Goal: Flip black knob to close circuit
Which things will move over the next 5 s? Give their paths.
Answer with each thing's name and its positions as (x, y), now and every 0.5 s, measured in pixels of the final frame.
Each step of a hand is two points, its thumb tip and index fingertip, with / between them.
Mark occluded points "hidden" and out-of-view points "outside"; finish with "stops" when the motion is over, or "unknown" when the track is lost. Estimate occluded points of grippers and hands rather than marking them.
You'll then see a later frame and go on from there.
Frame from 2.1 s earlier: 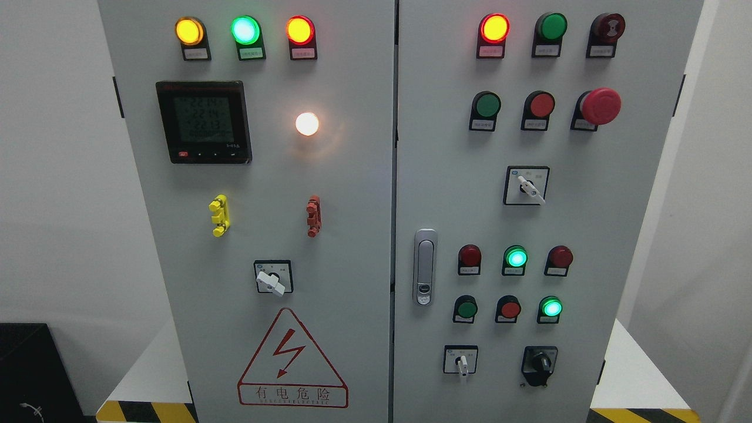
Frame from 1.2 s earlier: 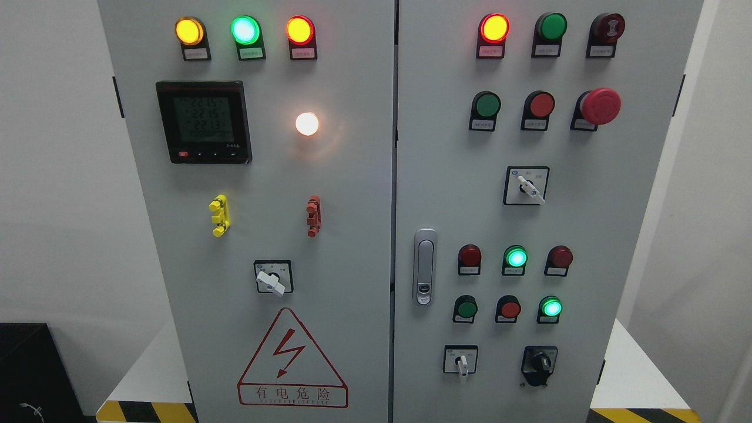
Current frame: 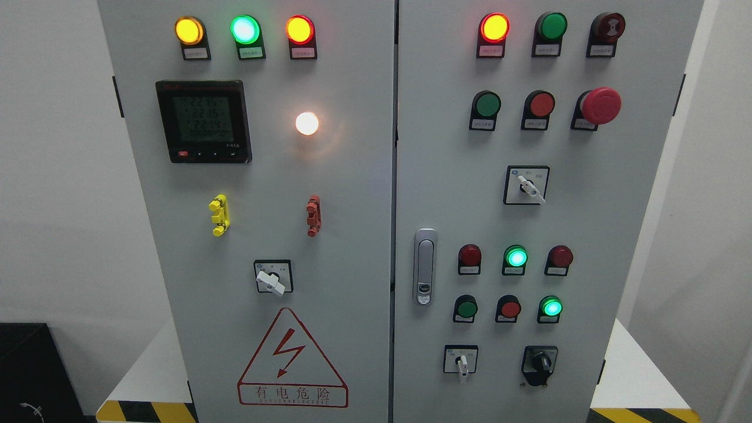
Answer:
grey robot hand: outside outside outside outside outside outside outside outside (540, 402)/(583, 418) (539, 388)/(581, 411) (537, 383)/(578, 406)

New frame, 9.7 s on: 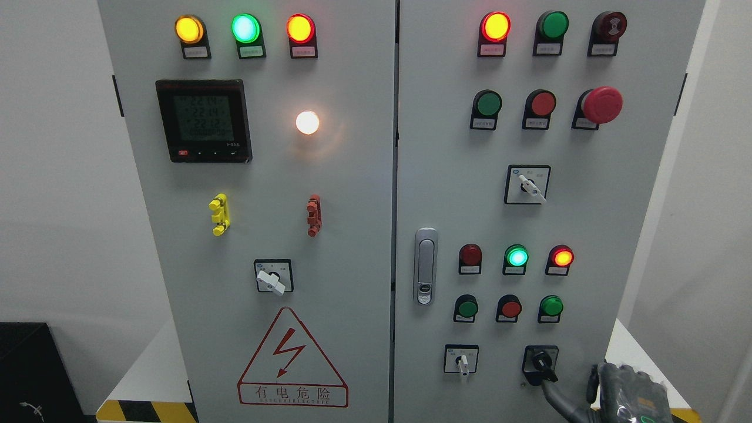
grey robot hand: (546, 383)/(591, 401) (549, 381)/(593, 398) (550, 380)/(594, 396) (548, 379)/(592, 396) (546, 379)/(590, 395) (539, 377)/(583, 395) (536, 380)/(579, 400) (529, 389)/(565, 401) (527, 407)/(547, 397) (537, 419)/(544, 399) (550, 422)/(549, 406)

